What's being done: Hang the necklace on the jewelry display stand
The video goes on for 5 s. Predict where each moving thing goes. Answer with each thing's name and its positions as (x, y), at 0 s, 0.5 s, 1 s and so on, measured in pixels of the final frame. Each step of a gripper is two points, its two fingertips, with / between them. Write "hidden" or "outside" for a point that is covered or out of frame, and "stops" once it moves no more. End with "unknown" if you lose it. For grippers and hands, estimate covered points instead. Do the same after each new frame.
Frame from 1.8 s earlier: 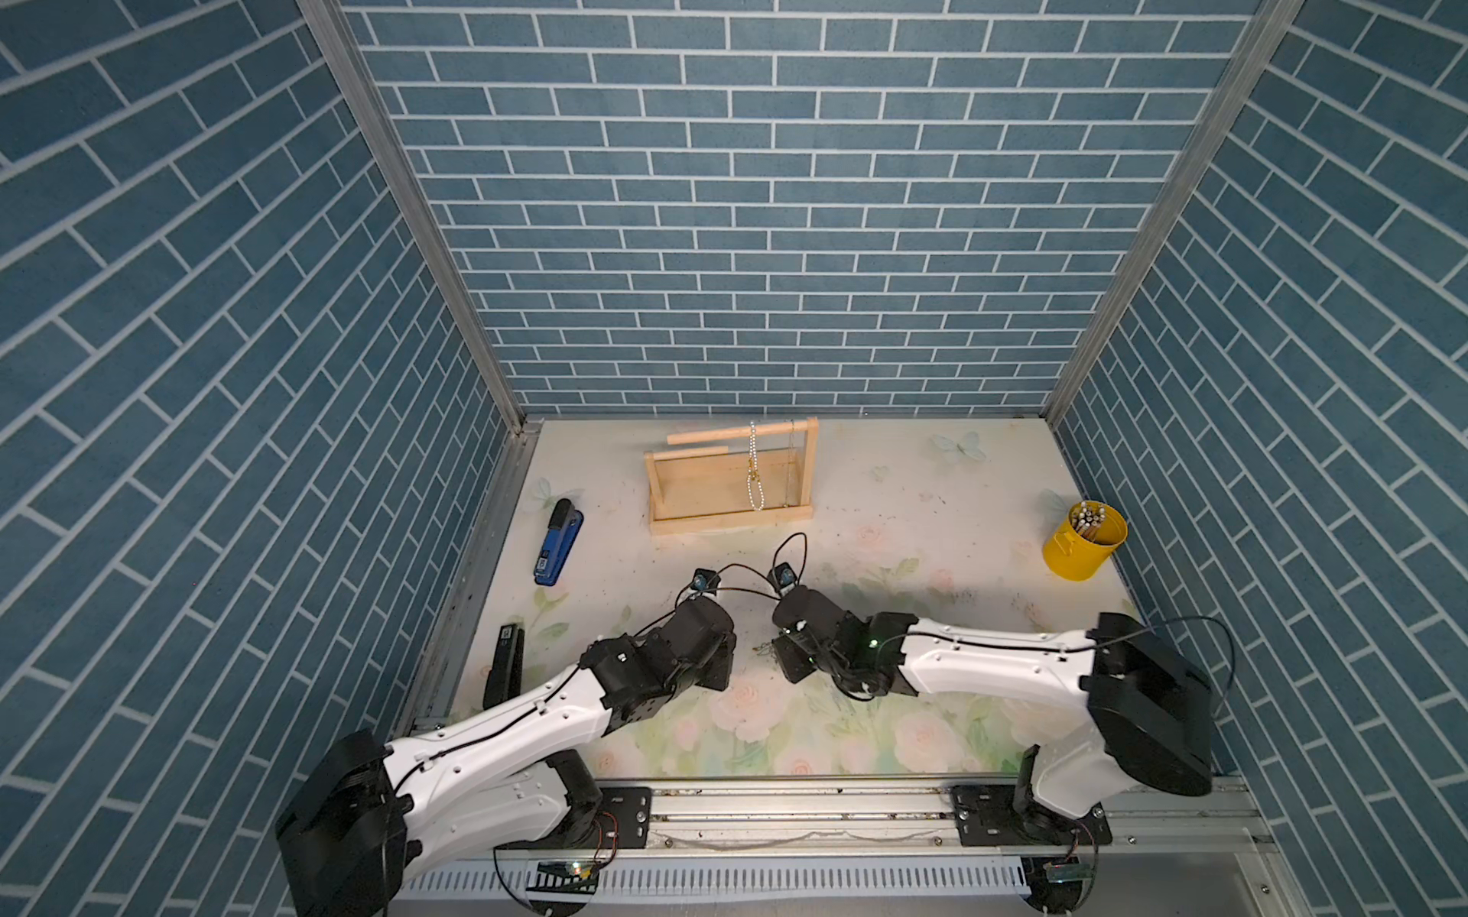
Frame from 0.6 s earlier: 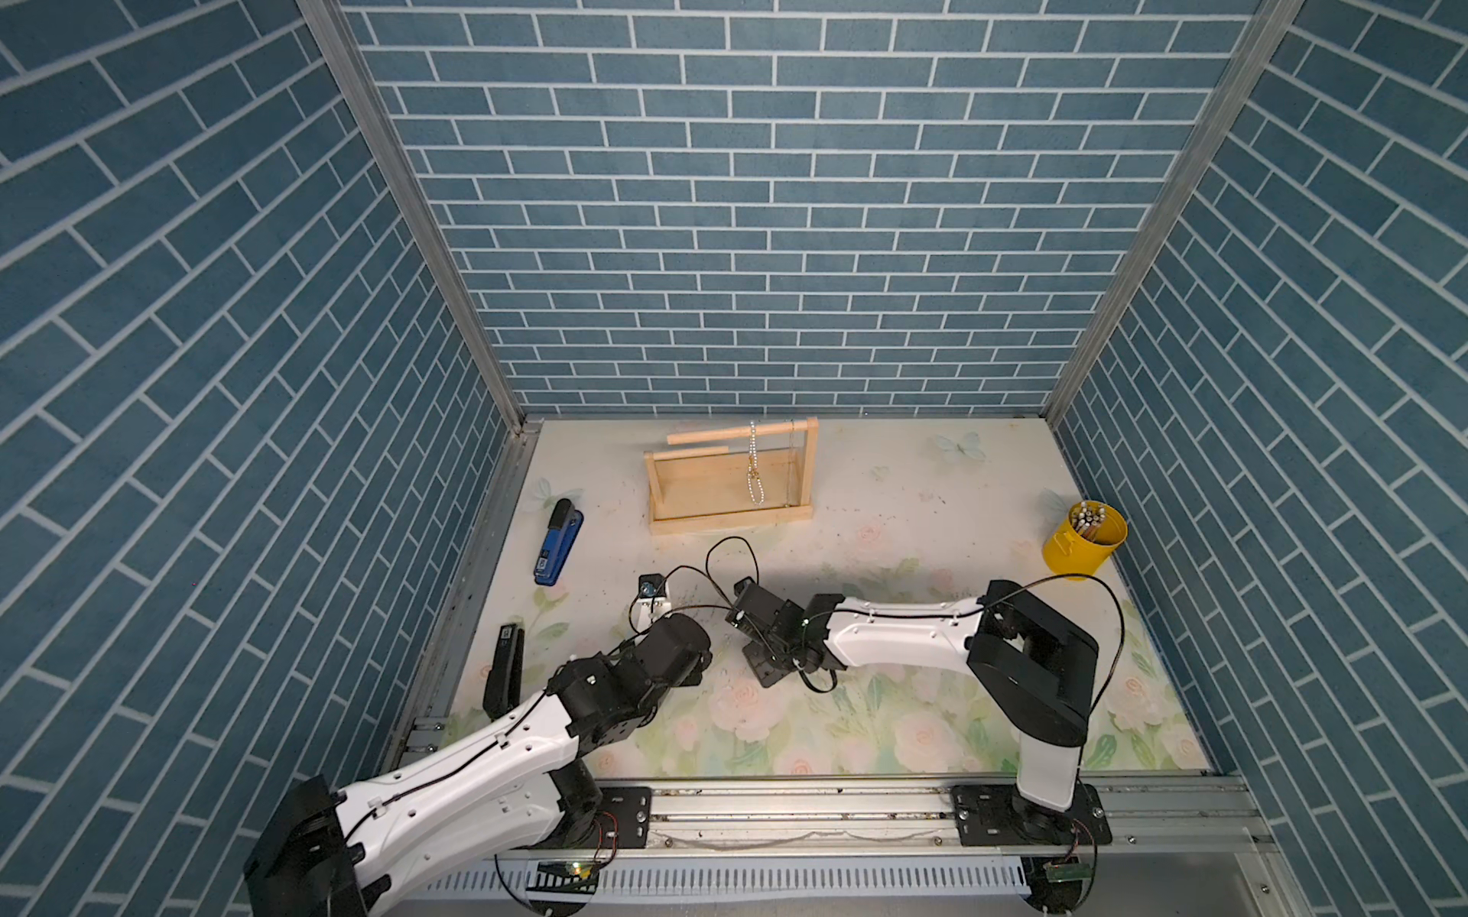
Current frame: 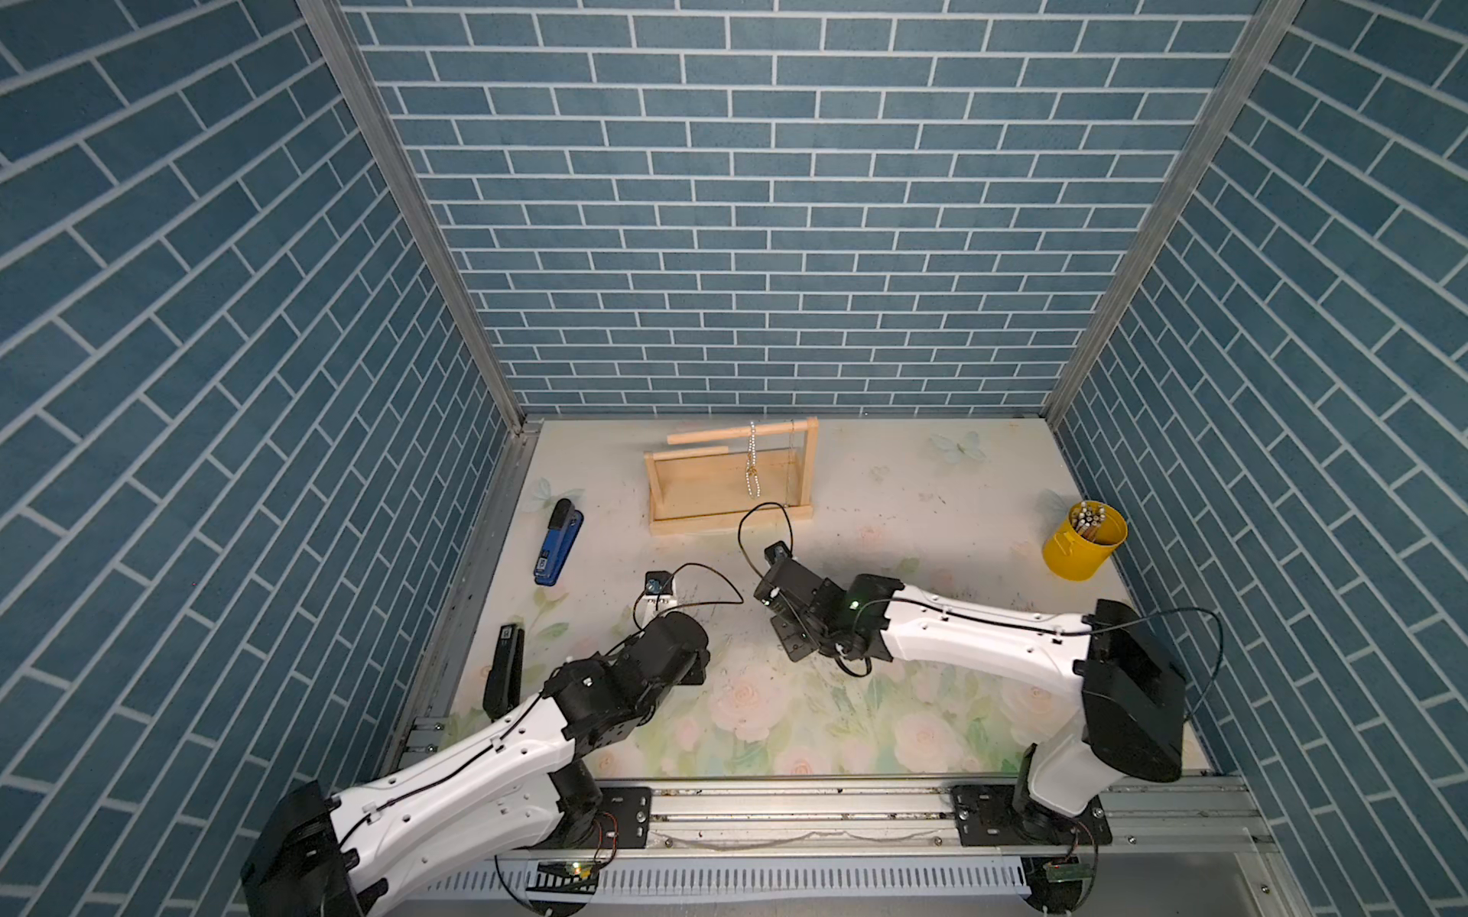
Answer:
robot's left gripper: (681, 633)/(695, 633) (725, 615)/(744, 621) (740, 606)/(758, 614) (723, 627)/(741, 632) (710, 633)/(728, 637) (708, 635)/(726, 639) (704, 635)/(722, 639) (704, 638)/(722, 641) (733, 624)/(752, 632) (768, 589)/(787, 601) (772, 571)/(792, 583)
robot's right gripper: (795, 617)/(797, 617) (810, 588)/(811, 588) (825, 608)/(840, 601) (813, 631)/(828, 624) (781, 636)/(788, 632) (788, 639)/(797, 634) (797, 623)/(803, 620) (818, 607)/(819, 607) (827, 574)/(828, 574) (820, 555)/(821, 555) (803, 528)/(804, 527)

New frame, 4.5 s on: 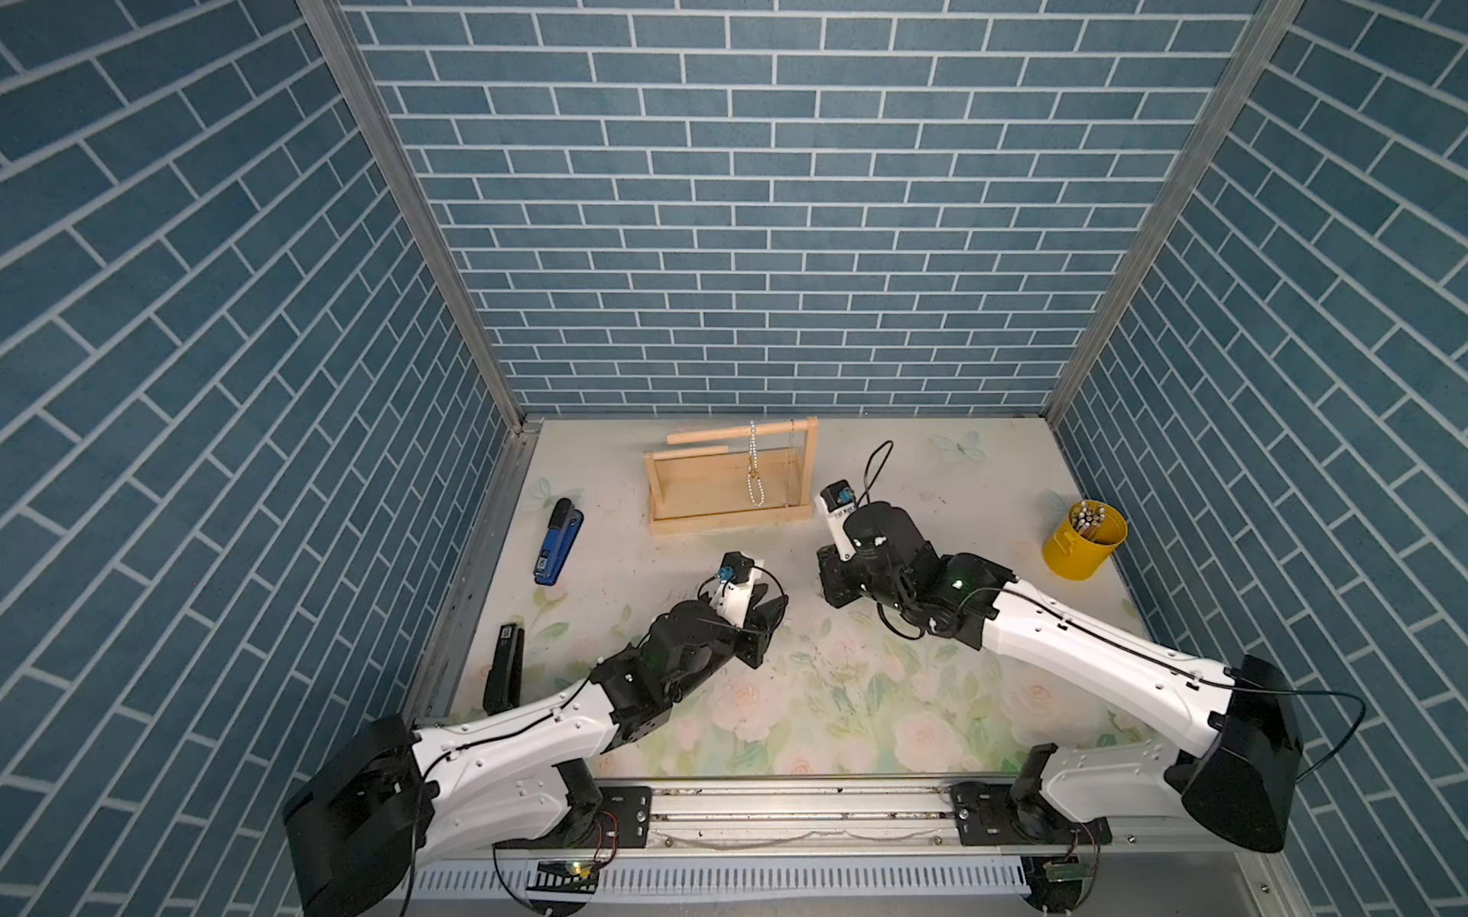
robot's left gripper: (768, 589)/(787, 601) (772, 571)/(792, 583) (772, 574)/(787, 581) (738, 629)/(754, 634) (707, 633)/(725, 635) stops
robot's right gripper: (820, 555)/(821, 555) (803, 528)/(804, 527) (802, 531)/(803, 530) (797, 617)/(814, 607) (770, 636)/(779, 631) (777, 637)/(788, 632) (794, 645)/(808, 638) (807, 647)/(821, 642) (783, 643)/(797, 638) (778, 642)/(793, 638) (771, 638)/(786, 633)

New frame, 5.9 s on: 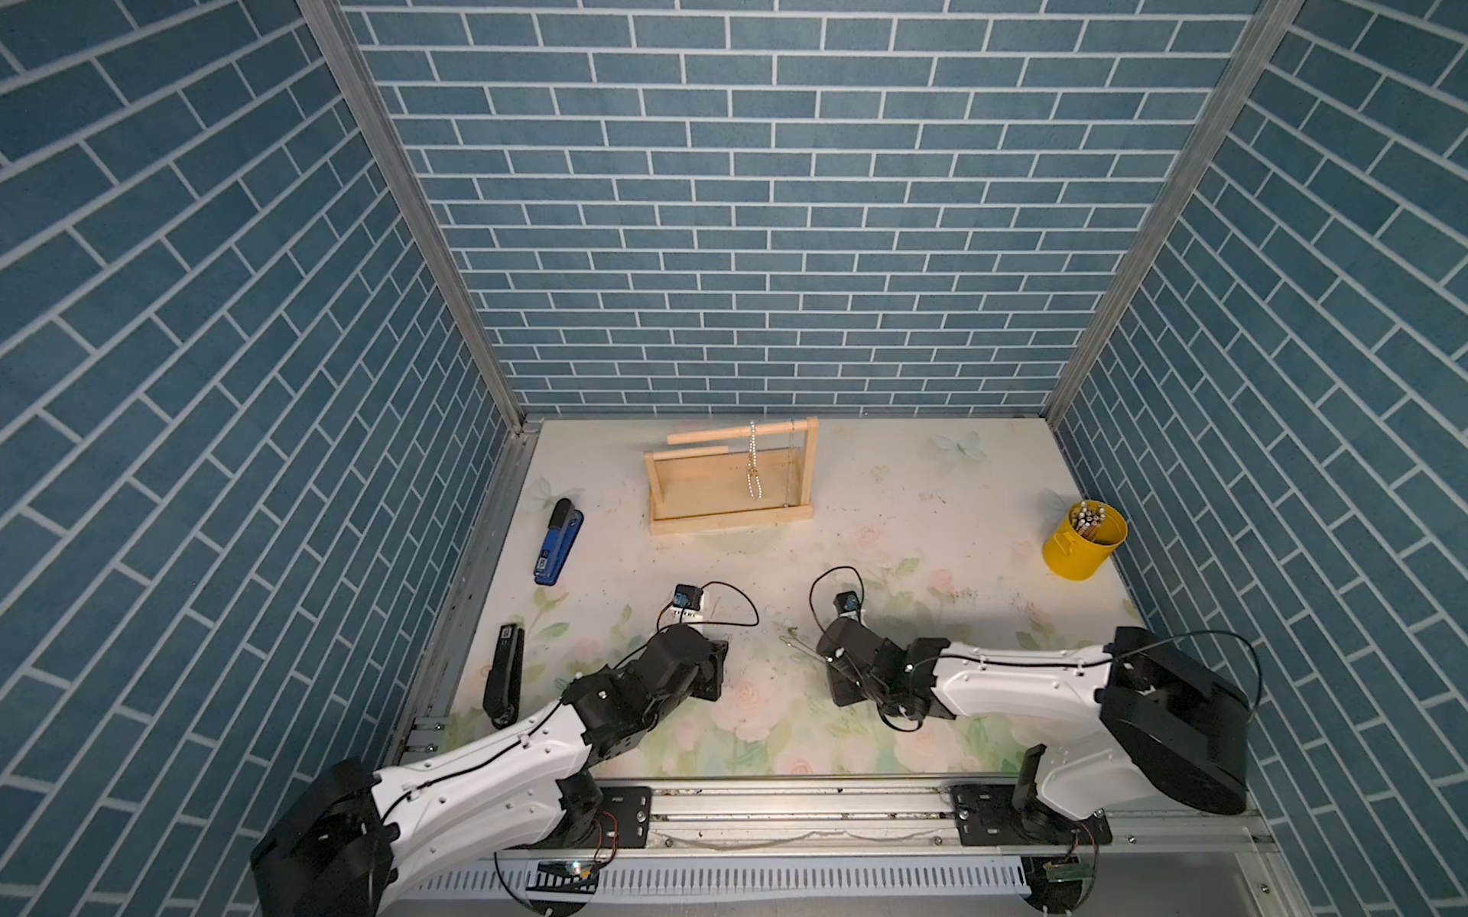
robot's left gripper: (709, 643)/(727, 647) (766, 629)/(783, 636) (752, 627)/(769, 631) (713, 630)/(732, 632) (709, 633)/(728, 635) stops
robot's right gripper: (844, 669)/(845, 669) (878, 678)/(880, 678) (840, 658)/(854, 653) (814, 669)/(823, 664) (815, 669)/(825, 664) (803, 659)/(804, 658) (811, 658)/(812, 657) (807, 666)/(817, 655) (811, 667)/(818, 657) (809, 670)/(820, 656) (821, 673)/(827, 665)

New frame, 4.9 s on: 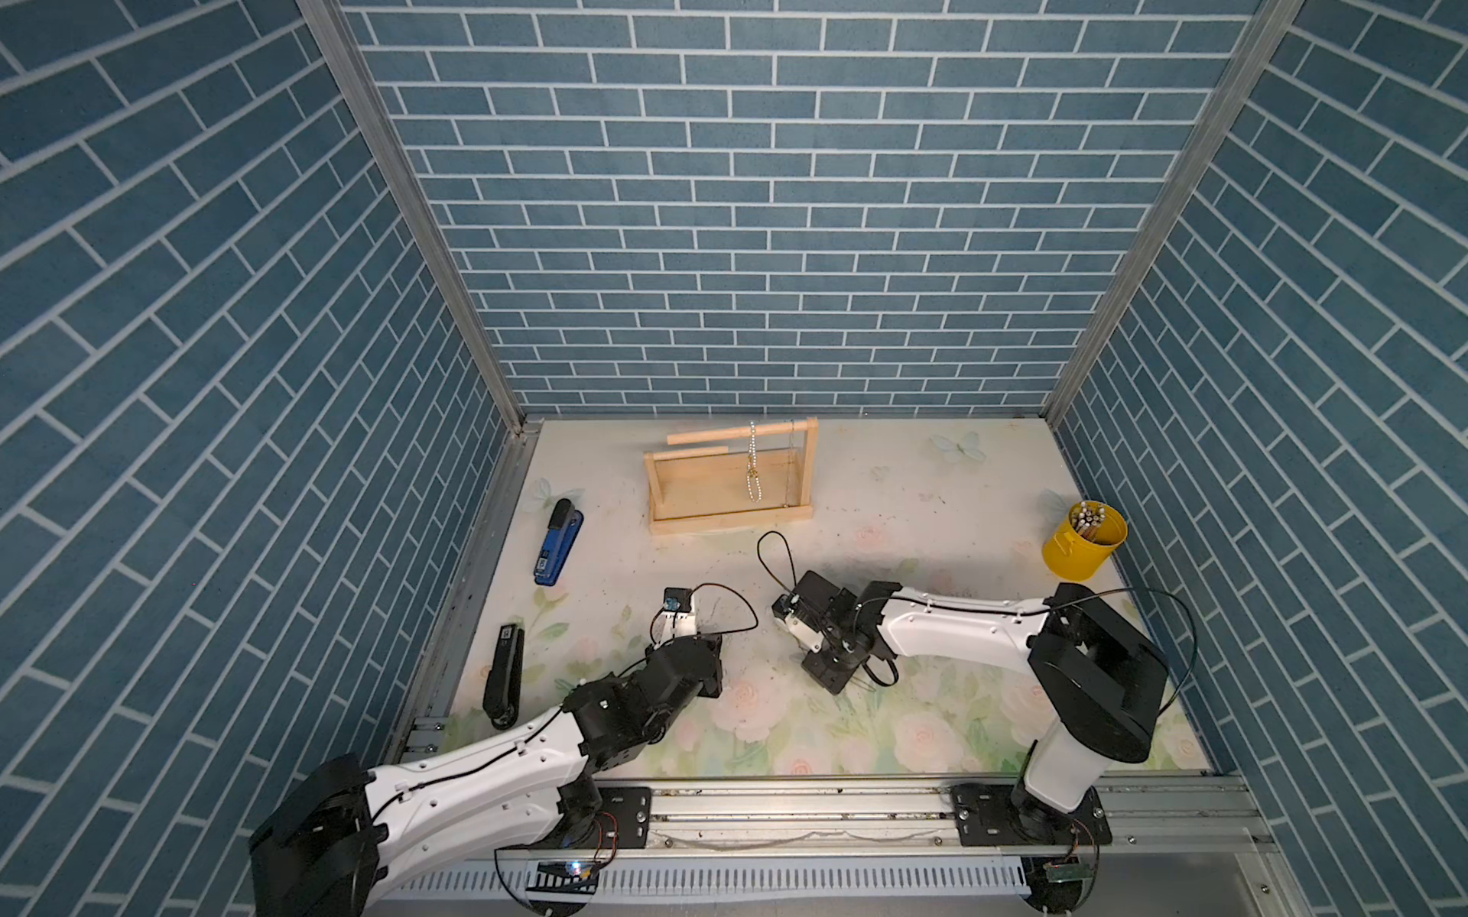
robot's left gripper: (701, 636)/(720, 638) (702, 636)/(721, 638) (715, 639)/(734, 642) (718, 636)/(737, 639) (722, 633)/(740, 636) (731, 638)/(749, 642) (720, 626)/(738, 628) (714, 629)/(732, 631) (703, 626)/(722, 628) (715, 615)/(734, 621) (722, 623)/(741, 629)
robot's right gripper: (821, 673)/(827, 665) (820, 671)/(825, 664) (817, 656)/(827, 645) (812, 657)/(820, 648) (841, 626)/(841, 625) (854, 607)/(867, 597) (816, 666)/(824, 655) (813, 669)/(820, 659) (817, 663)/(817, 663) (818, 654)/(825, 643) (820, 678)/(830, 663)

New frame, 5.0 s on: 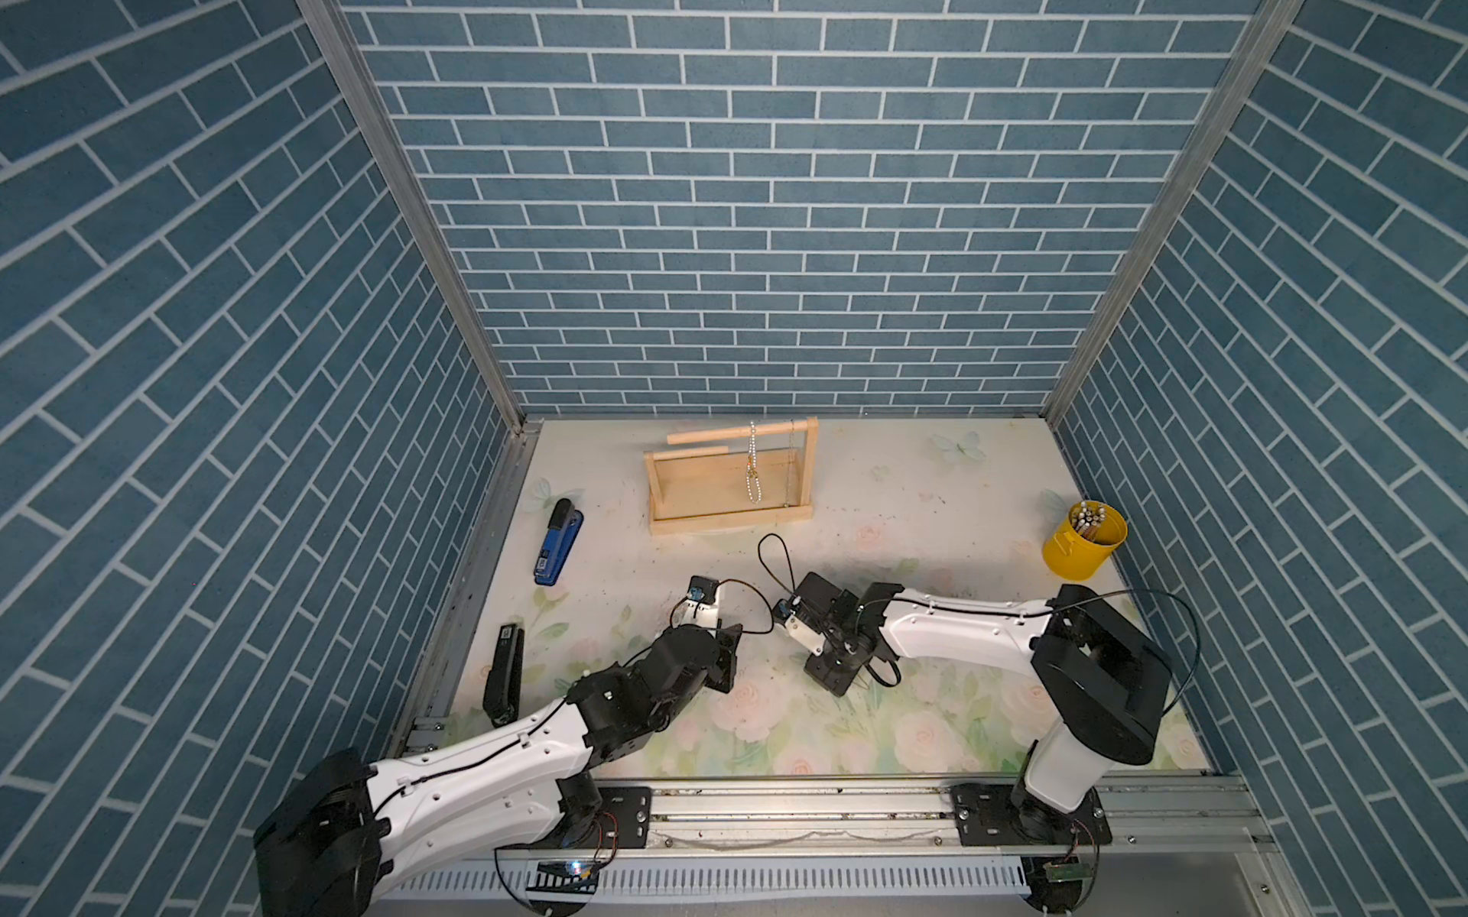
robot's left gripper: (722, 623)/(741, 629) (722, 624)/(741, 630) (745, 617)/(767, 631) (787, 622)/(805, 644) (792, 594)/(813, 613) (811, 624)/(824, 634) (830, 641)/(840, 652) (833, 646)/(839, 654) (829, 651)/(832, 655) (828, 632)/(828, 632) (833, 602)/(833, 602)
robot's right gripper: (820, 678)/(830, 663) (815, 669)/(816, 668) (818, 631)/(819, 631) (836, 624)/(837, 624) (839, 559)/(840, 558) (881, 593)/(890, 589) (912, 606)/(922, 605) (915, 599)/(924, 598) (914, 603)/(923, 602) (899, 600)/(912, 597) (863, 619)/(876, 612)

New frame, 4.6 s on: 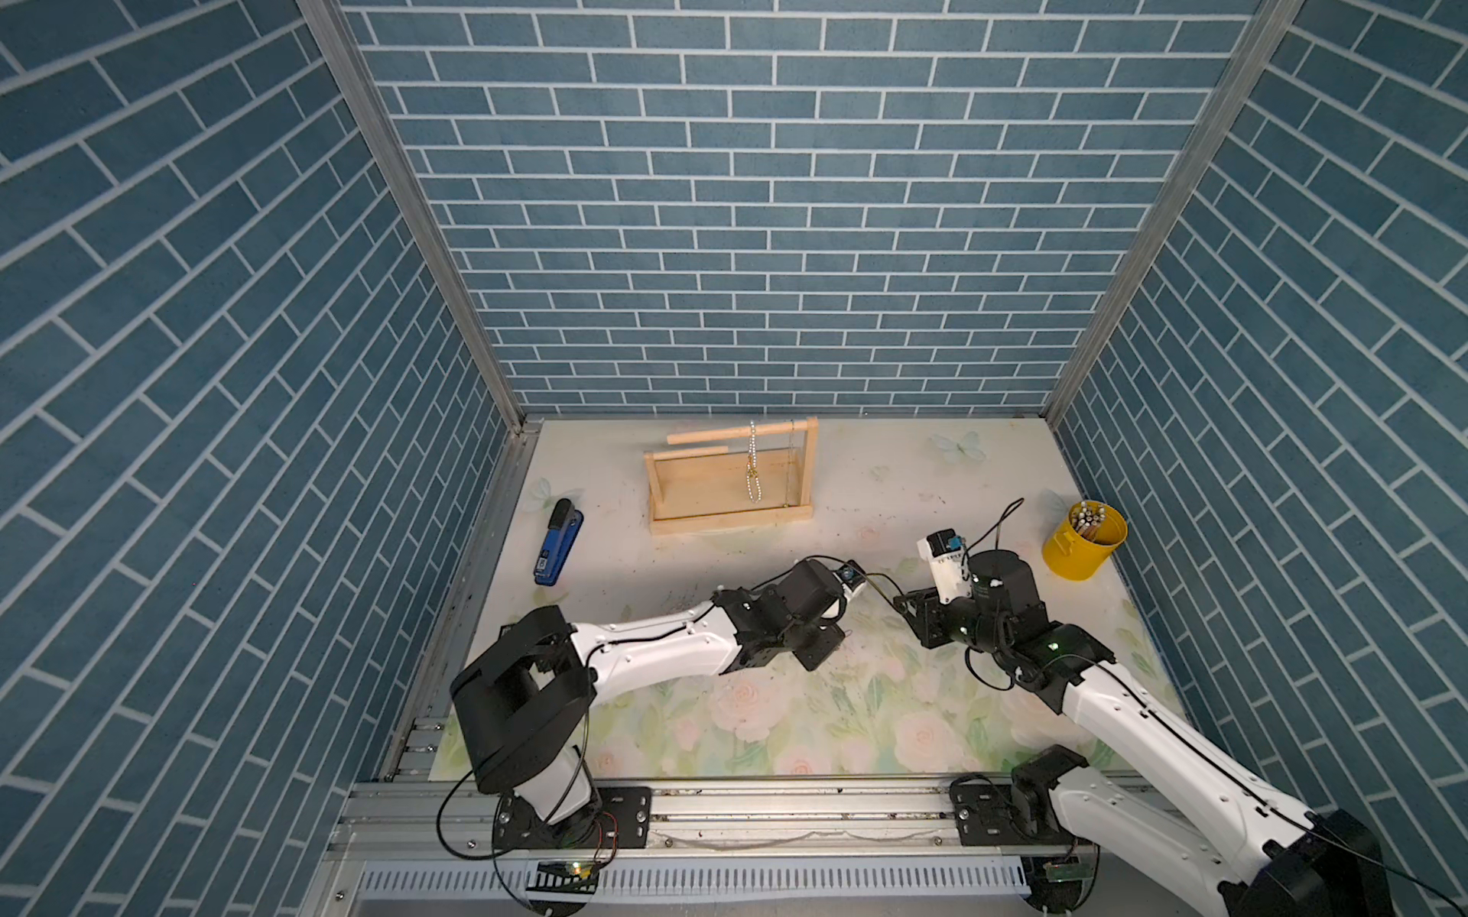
robot's left gripper: (828, 625)/(829, 625) (836, 589)/(836, 590) (824, 548)/(824, 549) (772, 603)/(779, 607) (754, 602)/(763, 606) (747, 599)/(756, 604) (742, 602)/(751, 606) stops
robot's right gripper: (895, 602)/(909, 598) (853, 625)/(864, 616) (843, 611)/(854, 602) (822, 633)/(832, 628) (809, 637)/(817, 633) (807, 635)/(807, 634) (809, 617)/(810, 617) (804, 629)/(815, 622) (813, 642)/(817, 639) (814, 600)/(815, 600) (806, 593)/(820, 583)

